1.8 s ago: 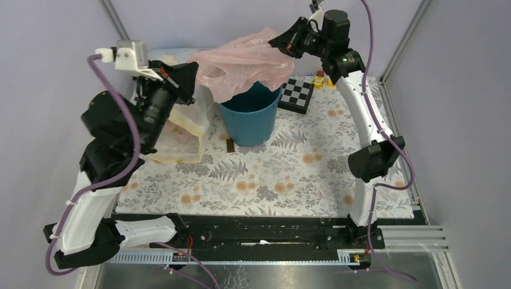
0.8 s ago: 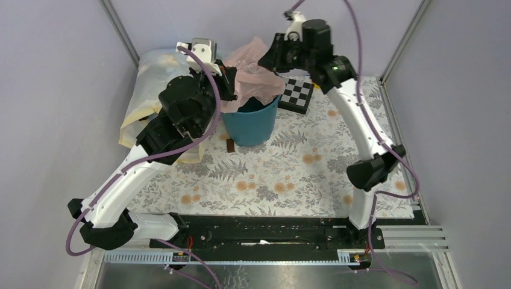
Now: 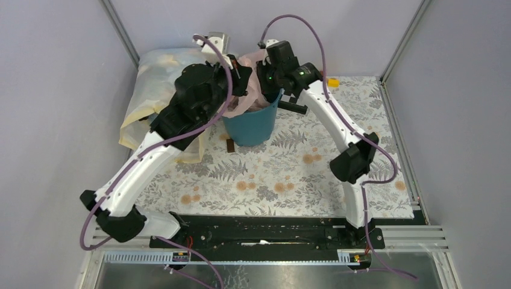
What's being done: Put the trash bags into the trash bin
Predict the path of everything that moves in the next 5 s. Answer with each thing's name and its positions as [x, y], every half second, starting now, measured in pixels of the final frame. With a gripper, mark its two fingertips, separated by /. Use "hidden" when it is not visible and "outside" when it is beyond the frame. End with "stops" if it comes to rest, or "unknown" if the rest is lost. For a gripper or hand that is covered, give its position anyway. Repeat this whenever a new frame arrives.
robot's left gripper: [251, 68]/[251, 68] [260, 71]/[260, 71] [271, 71]/[271, 71] [277, 74]/[277, 74] [279, 79]/[279, 79] [243, 80]/[261, 84] [214, 112]/[231, 116] [203, 126]/[223, 130] [218, 115]/[218, 115] [234, 90]/[234, 90] [244, 131]/[244, 131]
robot's right gripper: [257, 88]/[261, 87] [278, 92]/[298, 86] [265, 99]/[279, 89] [262, 103]/[279, 93] [270, 94]/[273, 92] [280, 90]/[280, 90] [284, 91]/[284, 91] [284, 91]/[284, 91] [289, 86]/[289, 86] [304, 76]/[304, 76] [293, 77]/[309, 73]

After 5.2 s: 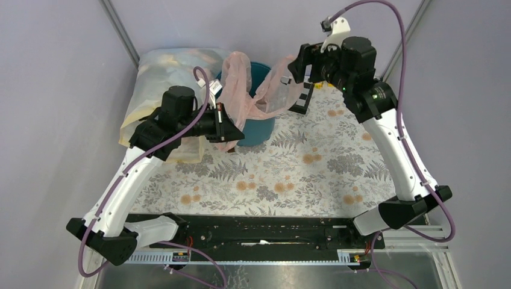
robot's left gripper: [245, 136]/[245, 136] [245, 139]/[245, 139] [245, 139]/[245, 139] [242, 132]/[242, 132] [241, 109]/[241, 109] [239, 95]/[239, 95] [230, 79]/[230, 79] [231, 78]/[231, 78] [228, 80]/[228, 80] [197, 69]/[197, 69] [195, 72]/[196, 70]
robot's right gripper: [289, 66]/[310, 60] [257, 48]/[257, 48] [242, 75]/[242, 75] [249, 91]/[249, 91] [242, 66]/[242, 66] [240, 93]/[240, 93] [246, 63]/[258, 58] [275, 62]/[299, 57] [290, 70]/[290, 70] [316, 89]/[316, 89] [311, 110]/[319, 109]

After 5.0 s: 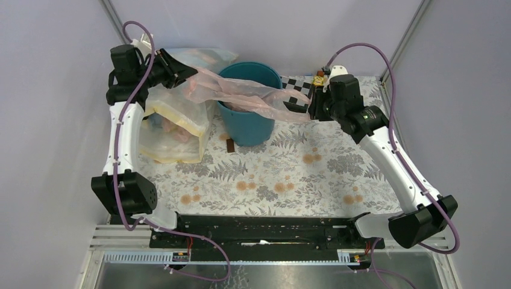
robot's left gripper: [195, 72]/[196, 70] [176, 78]/[191, 70] [169, 78]/[192, 78] [182, 70]/[204, 73] [189, 57]/[210, 69] [206, 61]/[206, 61] [192, 61]/[192, 61] [193, 85]/[193, 85] [191, 88]/[191, 88] [191, 91]/[191, 91] [187, 92]/[187, 92]
robot's right gripper: [309, 109]/[318, 109] [300, 108]/[305, 108] [297, 108]/[303, 108] [297, 107]/[301, 106] [296, 107]/[301, 107] [296, 105]/[301, 104] [305, 103]/[310, 102] [302, 104]/[320, 103] [297, 96]/[315, 101] [291, 90]/[305, 99] [301, 97]/[301, 97]

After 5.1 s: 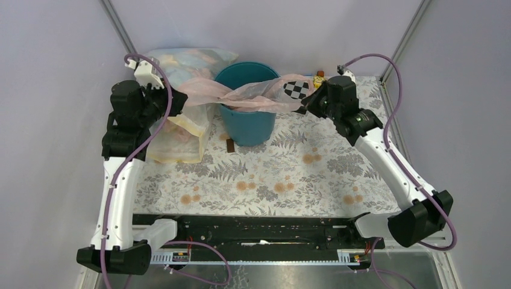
pink plastic trash bag: [244, 94] [244, 105] [247, 103] [249, 101] [247, 98] [248, 99] [253, 96] [252, 96] [254, 103] [261, 121] [266, 130]
teal trash bin: [248, 105] [248, 105] [248, 105] [248, 105] [248, 105] [248, 105] [248, 105] [249, 105] [255, 110] [264, 124] [269, 132]
robot's left gripper: [186, 95]/[186, 95] [186, 116]/[186, 116] [194, 106]/[194, 106] [198, 97]/[198, 97] [198, 99]/[198, 99] [198, 99]/[198, 99] [205, 89]/[205, 89] [218, 93]/[218, 93] [231, 92]/[231, 92] [246, 106]/[246, 106] [241, 103]/[241, 103]
robot's right gripper: [303, 101]/[303, 101] [302, 116]/[302, 116] [294, 104]/[304, 105] [291, 96]/[306, 88] [275, 87]/[287, 71] [291, 91]/[310, 82] [306, 77]/[306, 77] [293, 88]/[293, 88] [278, 94]/[278, 94] [295, 111]/[295, 111] [308, 119]/[322, 119]

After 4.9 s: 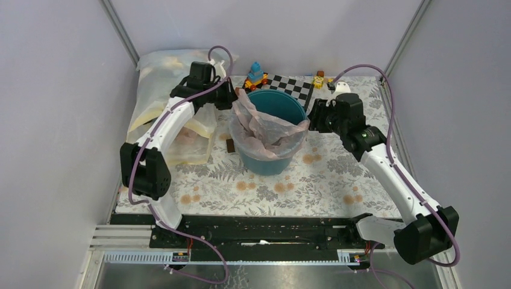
pink plastic trash bag: [266, 130] [269, 128] [267, 127] [267, 127] [269, 121] stops
robot's left gripper: [243, 106]/[243, 106] [232, 104]/[232, 104] [226, 105]/[226, 105] [226, 105]/[226, 105] [223, 105]/[223, 105] [227, 108]/[227, 108] [229, 123]/[229, 123] [226, 118]/[226, 118] stops
robot's right gripper: [305, 119]/[317, 119] [307, 102]/[323, 98] [257, 111]/[266, 101] [259, 111]/[259, 111] [265, 85]/[265, 85] [273, 82]/[273, 82] [279, 81]/[286, 80] [304, 91]/[317, 87] [311, 114]/[321, 113] [313, 115]/[327, 114] [319, 126]/[319, 126]

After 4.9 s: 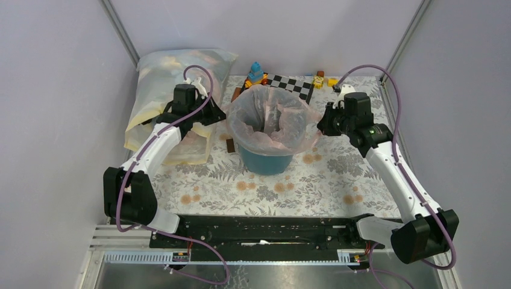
robot's left gripper: [226, 116]/[226, 116] [230, 127]/[230, 127] [235, 132]/[235, 132] [232, 133]/[234, 133] [208, 123]/[222, 118] [195, 119]/[214, 112] [213, 121]/[230, 118] [224, 121]/[238, 119] [230, 121]/[240, 120] [230, 120]/[243, 118] [226, 112]/[243, 109]
robot's right gripper: [319, 125]/[319, 125] [315, 135]/[315, 135] [309, 143]/[309, 143] [307, 148]/[313, 149] [326, 114]/[332, 114] [279, 110]/[279, 110] [271, 126]/[271, 126] [267, 138]/[267, 138] [272, 151]/[272, 151] [271, 156]/[271, 156] [269, 160]/[269, 160]

